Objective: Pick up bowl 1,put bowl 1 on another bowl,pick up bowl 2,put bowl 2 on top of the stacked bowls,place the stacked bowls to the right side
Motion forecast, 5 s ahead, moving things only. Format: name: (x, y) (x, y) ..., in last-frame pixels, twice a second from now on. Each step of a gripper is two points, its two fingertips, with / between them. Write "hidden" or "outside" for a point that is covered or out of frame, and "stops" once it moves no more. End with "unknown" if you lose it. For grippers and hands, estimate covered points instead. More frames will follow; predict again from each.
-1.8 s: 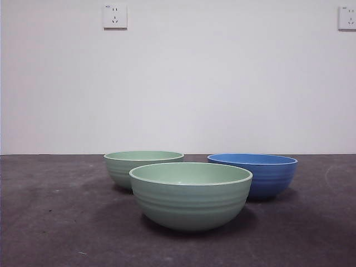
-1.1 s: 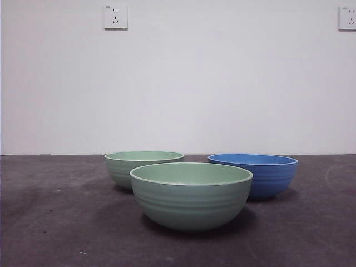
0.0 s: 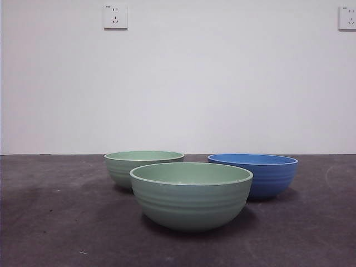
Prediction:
green ribbed bowl: (191, 196) (191, 196) (191, 196) (191, 196) (191, 196) (186, 195) (179, 177) (192, 92) (229, 104) (243, 146) (251, 161)
right gripper: outside outside (282, 27)/(342, 89) (227, 125)/(298, 157) (219, 179)/(272, 190) (231, 181)/(247, 182) (229, 169)/(236, 168) (235, 89)/(242, 89) (265, 101)/(271, 100) (276, 142)/(282, 142) (276, 153)/(292, 153)

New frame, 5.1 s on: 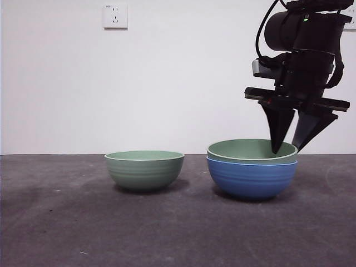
green ribbed bowl: (144, 170) (144, 170) (144, 170) (144, 170) (144, 170) (146, 146) (189, 86) (236, 99) (242, 138) (249, 154) (249, 155)
left gripper: outside outside (33, 83)/(74, 53) (85, 137)/(127, 129) (90, 164)/(121, 159) (104, 142)/(119, 139) (152, 86)/(158, 84) (196, 98)/(203, 96) (202, 133)/(209, 133) (208, 142)/(222, 138) (189, 97)/(216, 90)
right gripper: (275, 154)/(294, 154) (273, 117)/(300, 121) (294, 33)/(322, 41) outside outside outside outside outside outside outside outside

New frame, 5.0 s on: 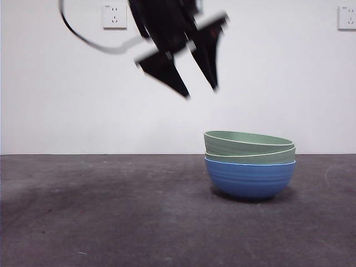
green ribbed bowl: (251, 162) (251, 162) (251, 162) (246, 162) (257, 153) (290, 146) (297, 155) (296, 158) stops
green ribbed bowl: (249, 155) (249, 155) (249, 155) (244, 153) (256, 143) (290, 136) (296, 147) (295, 151) stops
blue ribbed bowl: (251, 176) (251, 176) (251, 176) (246, 175) (257, 164) (290, 157) (297, 166) stops
right gripper: outside (274, 105)/(323, 113) (260, 163)/(306, 173) (274, 160)/(289, 162) (285, 151)/(298, 153) (317, 145)/(330, 148) (324, 156)/(336, 160) (309, 141)/(343, 153) outside outside outside

